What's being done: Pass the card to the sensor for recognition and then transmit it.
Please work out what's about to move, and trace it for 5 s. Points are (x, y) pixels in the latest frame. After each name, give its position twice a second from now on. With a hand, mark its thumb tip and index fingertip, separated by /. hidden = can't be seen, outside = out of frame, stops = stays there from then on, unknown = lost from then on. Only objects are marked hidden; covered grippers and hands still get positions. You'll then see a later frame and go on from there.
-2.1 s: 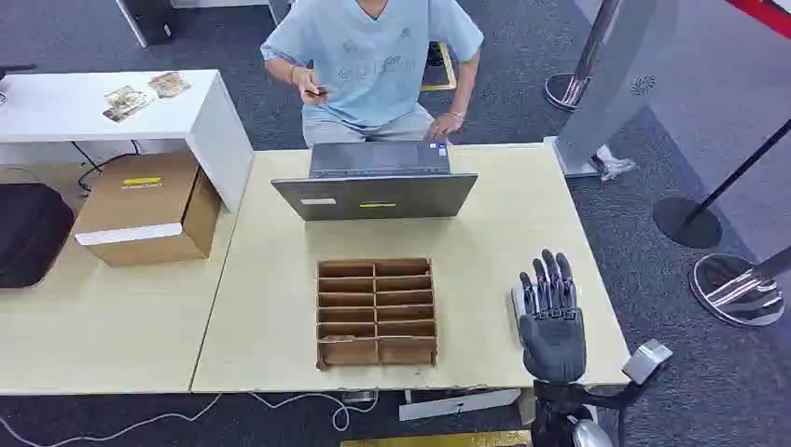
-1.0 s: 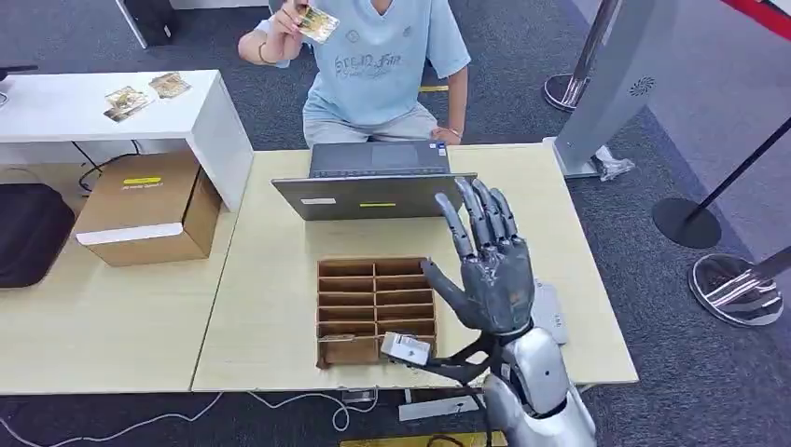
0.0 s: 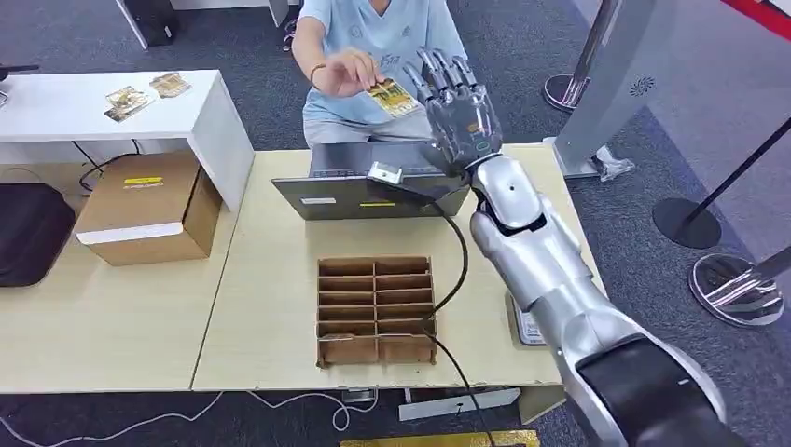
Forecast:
yellow printed card: (392, 96) (403, 98) (405, 88) (402, 93) (400, 77) (408, 74) (431, 70) (499, 63) (602, 120) (635, 203) (615, 258)
robot hand: (423, 147)/(407, 64) (414, 123)/(400, 42) (412, 99)/(407, 77) (409, 114)/(400, 22) (411, 86)/(401, 59) (413, 78)/(409, 64) (441, 72)/(439, 53) (522, 59)/(526, 49) (626, 116)/(635, 106) (658, 200)/(665, 189) (636, 255)/(642, 244)
human hand on the left: (372, 86)/(381, 78) (382, 90)/(392, 80) (383, 83)/(394, 74) (377, 81)/(388, 73) (382, 80)/(393, 69) (395, 79)/(397, 62) (380, 48)/(382, 35) (338, 11)/(342, 6) (347, 30)/(350, 18) (350, 115)/(347, 118) (358, 136)/(351, 142)

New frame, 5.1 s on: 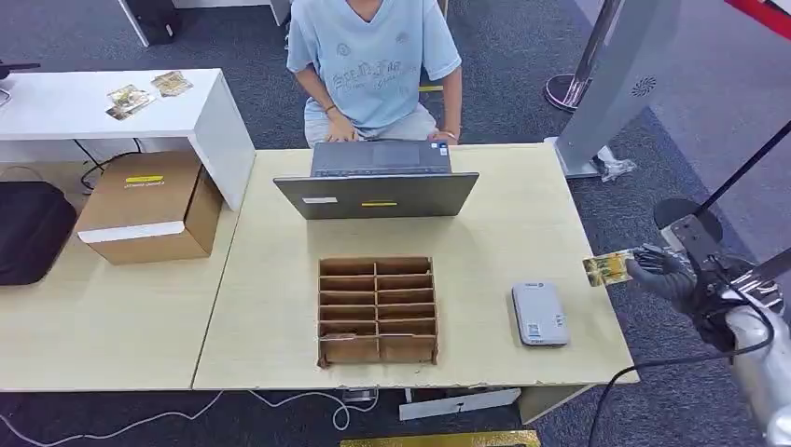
yellow printed card: (609, 268) (588, 289) (584, 302) (589, 299) (592, 283) (586, 270) (573, 270) (553, 285) (551, 292) stops
robot hand: (630, 264)/(635, 253) (609, 284)/(613, 274) (605, 296)/(608, 286) (609, 294)/(613, 284) (612, 280)/(617, 269) (606, 267)/(611, 256) (592, 265)/(597, 254) (571, 278)/(575, 265) (569, 285)/(573, 272) (572, 290)/(575, 279) (568, 290)/(570, 279)

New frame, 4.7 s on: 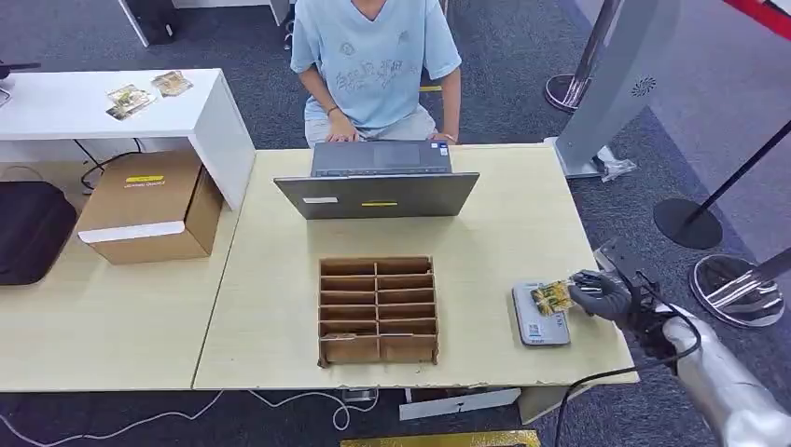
yellow printed card: (554, 296) (548, 296) (548, 287) (557, 253) (530, 157) (486, 112) (421, 100) (386, 105) (391, 106) (388, 107) (330, 65)
robot hand: (571, 290)/(573, 279) (566, 289)/(568, 278) (565, 281)/(568, 269) (576, 249)/(580, 240) (552, 153)/(557, 143) (499, 114)/(502, 96) (424, 102)/(420, 84) (387, 105)/(379, 84) (392, 106)/(386, 81) (392, 126)/(376, 69) (423, 105)/(444, 23)
human hand on the left: (362, 136)/(355, 142) (362, 136)/(355, 142) (362, 136)/(355, 142) (362, 136)/(355, 142) (362, 136)/(355, 142) (361, 136)/(353, 142) (373, 95)/(379, 116) (374, 86)/(378, 116) (376, 101)/(386, 116) (370, 106)/(381, 121) (326, 63)/(334, 73)

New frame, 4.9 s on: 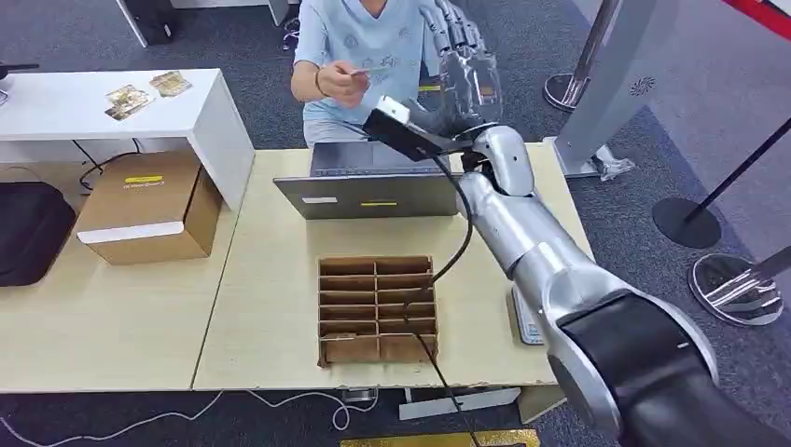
yellow printed card: (360, 72) (213, 41) (188, 74) stops
robot hand: (408, 105)/(424, 7) (484, 105)/(524, 86) (606, 265)/(550, 191) (535, 338)/(560, 277) (493, 333)/(524, 273) (482, 357)/(498, 289) (470, 377)/(472, 303) (452, 377)/(449, 303) (434, 377)/(425, 304) (417, 370)/(408, 300) (410, 368)/(400, 299)
human hand on the left: (353, 70)/(363, 79) (216, 36)/(219, 48) (194, 58)/(201, 67) (189, 64)/(198, 68) (199, 57)/(199, 65) (288, 101)/(283, 109) (359, 136)/(351, 143) stops

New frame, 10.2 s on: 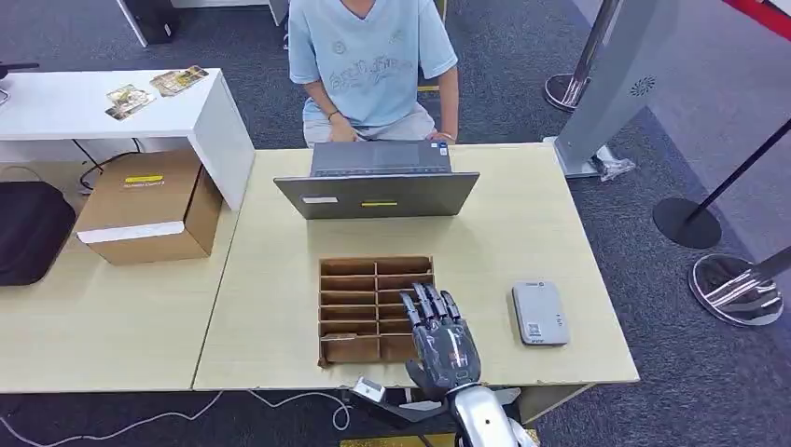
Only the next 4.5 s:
robot hand: (409, 366)/(404, 295) (412, 366)/(402, 296) (409, 364)/(400, 294) (410, 365)/(401, 293) (412, 366)/(405, 296) (412, 362)/(405, 303) (415, 347)/(409, 316) (413, 348)/(406, 300) stops

